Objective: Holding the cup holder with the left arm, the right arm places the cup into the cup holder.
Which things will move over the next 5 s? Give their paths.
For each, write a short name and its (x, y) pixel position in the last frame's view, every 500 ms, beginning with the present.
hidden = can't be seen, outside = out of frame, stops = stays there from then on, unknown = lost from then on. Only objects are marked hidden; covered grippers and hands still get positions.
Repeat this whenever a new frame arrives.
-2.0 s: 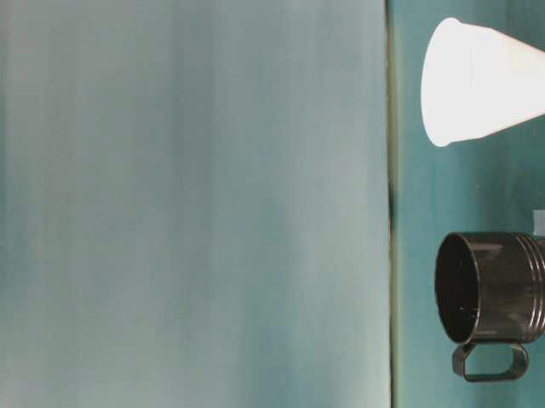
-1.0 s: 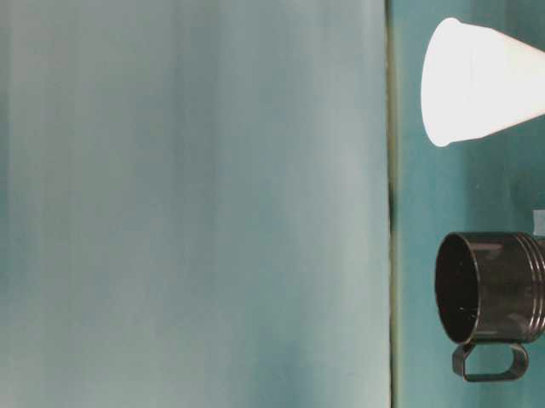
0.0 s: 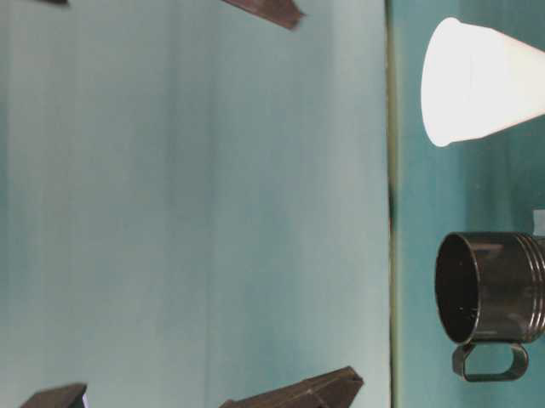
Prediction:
robot's left gripper: (323, 396) (373, 387) (382, 383) (391, 385) (388, 382) (387, 380) (414, 374) (461, 354) (481, 350) (501, 355) (501, 355)
robot's right gripper: (283, 6) (334, 55) (362, 60) (363, 61) (361, 63) (347, 73) (353, 66) (381, 71) (414, 69) (437, 66) (441, 67)

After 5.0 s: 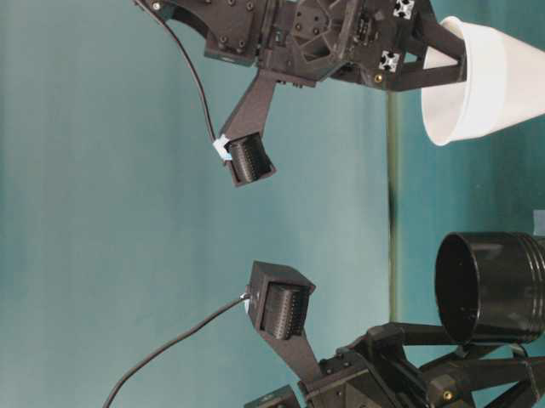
white paper cup: (482, 82) (482, 82) (481, 80) (481, 84) (477, 74) (435, 81) (350, 91) (295, 116) (310, 136) (325, 157) (332, 164)
black cup holder with handle: (496, 292) (496, 292) (494, 294) (492, 293) (487, 268) (467, 238) (431, 213) (415, 199) (411, 191) (407, 182) (406, 176)
robot's left gripper: (501, 355) (501, 355) (506, 365) (504, 365) (484, 344) (458, 313) (426, 285) (421, 277) (404, 260) (403, 258) (408, 253)
robot's right gripper: (441, 67) (440, 78) (444, 77) (442, 92) (438, 80) (391, 82) (325, 75) (232, 118) (257, 142) (288, 152) (297, 159)

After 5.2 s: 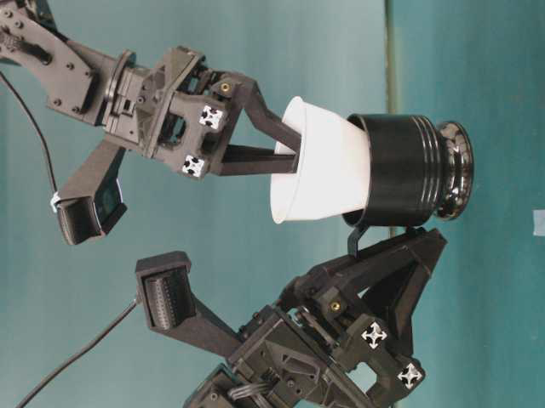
white paper cup: (333, 163) (351, 163) (360, 156) (383, 150) (421, 148) (446, 155) (452, 160) (452, 159) (453, 162) (454, 167) (456, 172)
black cup holder with handle: (407, 174) (408, 171) (414, 165) (439, 161) (477, 161) (499, 168) (504, 171) (504, 171) (504, 173) (505, 177) (505, 181)
robot's left gripper: (408, 254) (405, 250) (408, 249) (446, 246) (477, 249) (498, 252) (508, 257) (508, 256) (507, 255) (509, 262) (471, 273)
robot's right gripper: (298, 156) (308, 153) (298, 159) (257, 148) (275, 115) (295, 109) (301, 111) (303, 112) (304, 112) (311, 106) (311, 106)

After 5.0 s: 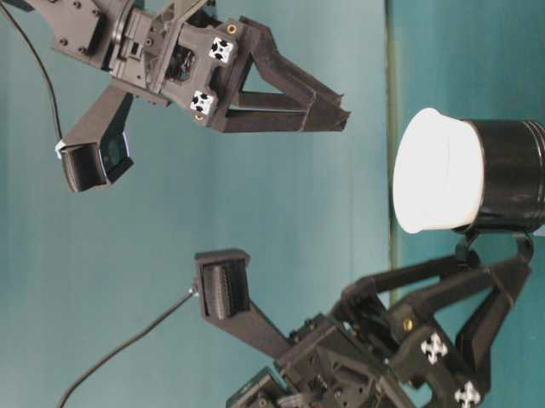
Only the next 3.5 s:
robot's left gripper: (471, 272) (444, 306) (425, 311) stops

